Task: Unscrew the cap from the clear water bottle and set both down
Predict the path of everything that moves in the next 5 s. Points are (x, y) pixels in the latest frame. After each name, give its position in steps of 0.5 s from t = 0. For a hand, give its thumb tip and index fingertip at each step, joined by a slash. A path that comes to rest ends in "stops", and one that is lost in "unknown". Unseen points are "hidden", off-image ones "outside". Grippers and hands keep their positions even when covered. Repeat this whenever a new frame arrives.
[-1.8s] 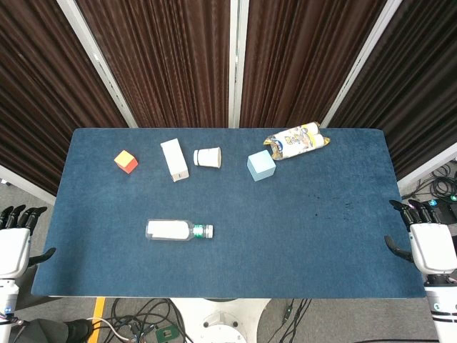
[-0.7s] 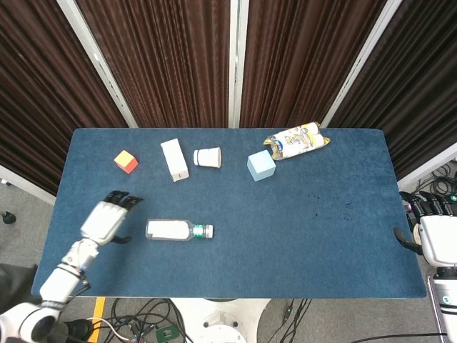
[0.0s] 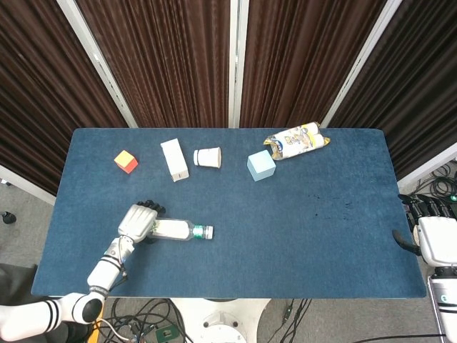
clear water bottle: (176, 230) (179, 229) (181, 221) (188, 210) (196, 208) (199, 207) stops
white bottle cap: (209, 232) (212, 230) (214, 216) (217, 200) (222, 196) (225, 193) (228, 196) stops
left robot hand: (152, 241)/(164, 211) (159, 241)/(169, 213) (167, 235)/(172, 209) (176, 226)/(177, 200) (185, 225)/(185, 198) (190, 224)/(189, 196) stops
right robot hand: (393, 231)/(398, 195) (389, 231)/(394, 196) (366, 222)/(366, 188) (308, 209)/(299, 180) (261, 207)/(249, 183) (248, 209)/(235, 182) (242, 211)/(229, 185) (239, 218)/(224, 190) (238, 216)/(222, 188) (242, 209)/(228, 182) (242, 212)/(229, 184)

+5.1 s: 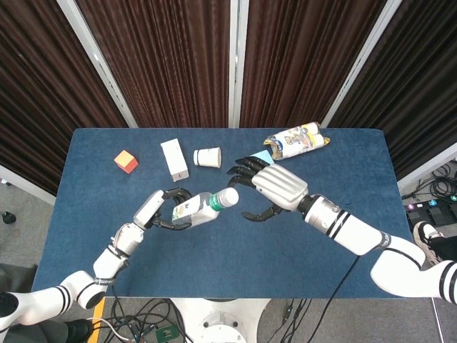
clear water bottle: (201, 209) (203, 210) (202, 208) (202, 208) (202, 207) (202, 207) (201, 206) (196, 209) (189, 216) (185, 218) (184, 217)
white bottle cap: (230, 197) (232, 197) (231, 195) (231, 194) (231, 194) (230, 193) (230, 189) (249, 188) (269, 196) (264, 210) (253, 221)
left robot hand: (191, 224)/(190, 197) (192, 225)/(191, 198) (191, 225)/(190, 197) (191, 224)/(190, 196) (191, 224)/(191, 196) (191, 224)/(190, 196) (190, 224)/(189, 196) (183, 224)/(184, 198) (172, 228)/(180, 203) (168, 225)/(178, 197) (139, 217)/(145, 187)
right robot hand: (242, 214)/(228, 186) (240, 215)/(226, 187) (239, 210)/(225, 182) (239, 204)/(226, 181) (238, 200)/(226, 182) (237, 199)/(225, 182) (238, 196)/(225, 180) (256, 195)/(245, 179) (276, 204)/(266, 188) (270, 216)/(260, 202) (259, 227)/(249, 214)

